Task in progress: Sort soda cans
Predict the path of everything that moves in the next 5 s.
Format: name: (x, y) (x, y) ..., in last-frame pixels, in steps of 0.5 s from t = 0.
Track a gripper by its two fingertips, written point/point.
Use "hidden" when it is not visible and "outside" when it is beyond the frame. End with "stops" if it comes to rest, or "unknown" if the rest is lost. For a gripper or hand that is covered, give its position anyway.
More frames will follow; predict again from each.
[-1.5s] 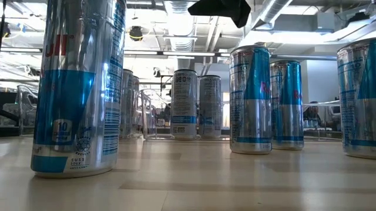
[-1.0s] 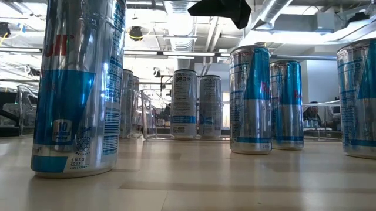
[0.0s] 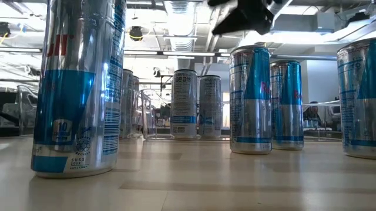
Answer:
white Celsius can: hidden hidden (182, 18) (210, 50) (207, 72) (206, 80) (209, 95) (208, 104) stops
white Celsius can: (184, 104) (184, 104) (184, 104) (184, 104) (183, 104) (182, 104) (181, 104) (175, 104) (184, 105) stops
robot's left gripper: (101, 22)/(87, 5) (144, 11)/outside (185, 6)/outside (213, 35)/(217, 28) (210, 59)/(215, 55) (207, 66)/(213, 62) (212, 78)/(217, 75) (211, 86)/(217, 82) (208, 54)/(214, 48) outside (113, 13)/outside
robot's right gripper: (211, 7)/(216, 35) (228, 9)/(232, 39) outside/(239, 32) outside/(255, 30) (261, 4)/(262, 34) (263, 4)/(263, 34) (262, 4)/(263, 34) (264, 6)/(265, 36) outside/(262, 22) (327, 14)/(328, 40) (347, 26)/(353, 49)

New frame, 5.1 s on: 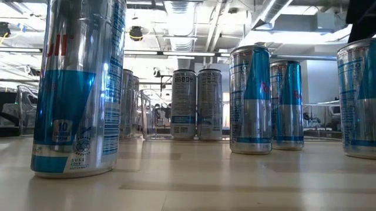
blue and silver Red Bull can: (363, 98) hidden hidden hidden hidden (372, 137) (364, 137) (350, 122) (348, 36) hidden hidden
robot's left gripper: (108, 16)/outside (103, 16)/outside (102, 22)/outside (113, 12)/outside (111, 17)/outside (102, 37)/(85, 31) (102, 37)/(87, 30) (100, 41)/(87, 33) (106, 18)/(95, 2) outside outside
robot's right gripper: (352, 23)/(354, 49) (369, 47)/(364, 68) outside outside outside outside outside (343, 134)/(375, 145) (336, 21)/(348, 50) outside outside

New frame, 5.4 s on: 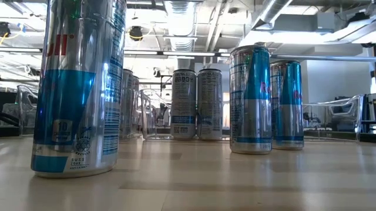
blue and silver Red Bull can: hidden hidden hidden hidden (206, 2) (201, 8) (200, 12) (202, 13) (201, 7) (194, 5) (236, 6)
robot's left gripper: outside outside outside outside outside outside outside (207, 2)/outside outside outside outside

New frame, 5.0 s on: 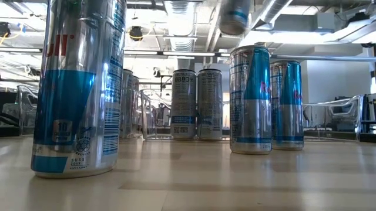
blue and silver Red Bull can: (236, 6) (257, 62) hidden hidden hidden hidden hidden hidden hidden hidden hidden
blue and silver Red Bull can: (286, 105) (286, 105) (286, 105) (286, 105) (286, 105) (286, 105) (286, 105) (285, 103) (284, 104) (285, 100) (287, 94)
robot's left gripper: outside outside (130, 14)/outside (129, 11)/outside (128, 14)/outside (128, 18)/outside (130, 9)/outside (130, 13)/outside (130, 12)/outside (130, 13)/outside (129, 18)/outside
robot's right gripper: outside (255, 37)/(264, 43) (256, 90)/(266, 94) (252, 90)/(264, 95) (251, 70)/(265, 78) (280, 34)/(282, 55) (289, 48)/(288, 66) (276, 55)/(276, 73) (267, 58)/(269, 74) (280, 40)/(275, 63) (272, 67)/(272, 82)

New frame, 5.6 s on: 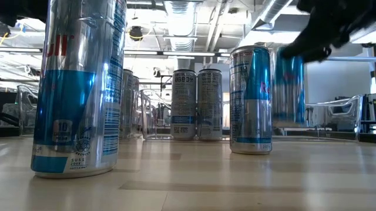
blue and silver Red Bull can: (288, 87) (285, 53) (276, 74) (271, 94) (269, 110) stops
blue and silver Red Bull can: (250, 100) (250, 100) (250, 100) (250, 100) (250, 100) (250, 100) (250, 100) (250, 100) (250, 100) (250, 100) (266, 89)
robot's left gripper: (129, 23)/(116, 3) (130, 30)/(122, 14) (130, 30)/(122, 13) (129, 35)/(121, 17) (128, 38)/(120, 22) (127, 41)/(119, 24) (126, 45)/(118, 29) (126, 44)/(117, 30) (126, 44)/(117, 30) (126, 44)/(117, 30) (141, 53)/(133, 41)
robot's right gripper: (280, 55)/(279, 64) (282, 22)/(283, 31) (269, 51)/(275, 55) (260, 75)/(268, 77) (255, 91)/(265, 92) (252, 85)/(268, 89) (255, 53)/(272, 64) (269, 2)/(269, 32) (252, 19)/(253, 47) (233, 48)/(238, 73) (240, 67)/(242, 78)

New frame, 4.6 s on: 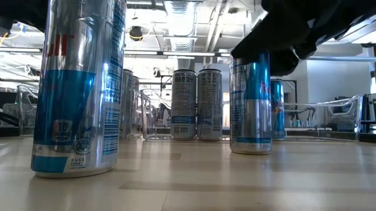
blue and silver Red Bull can: (250, 100) (270, 86) (287, 69) (296, 50) (297, 60) (301, 80) (298, 93) (295, 105) (294, 113) stops
robot's left gripper: (127, 45)/(118, 30) (143, 53)/(136, 41) (146, 51)/(139, 39) (146, 51)/(139, 39) (146, 51)/(139, 39) (147, 50)/(140, 37) (148, 47)/(140, 35) (147, 48)/(140, 36) (145, 54)/(138, 43) (133, 58)/(126, 47) (68, 47)/(25, 17)
robot's right gripper: (233, 53)/(237, 76) (242, 65)/(244, 77) (282, 33)/(282, 47) (286, 27)/(290, 38) (288, 38)/(295, 45) (287, 73)/(299, 75) (281, 93)/(292, 95) (278, 97)/(291, 99) (276, 78)/(291, 83) (276, 26)/(279, 46) (263, 17)/(264, 46)

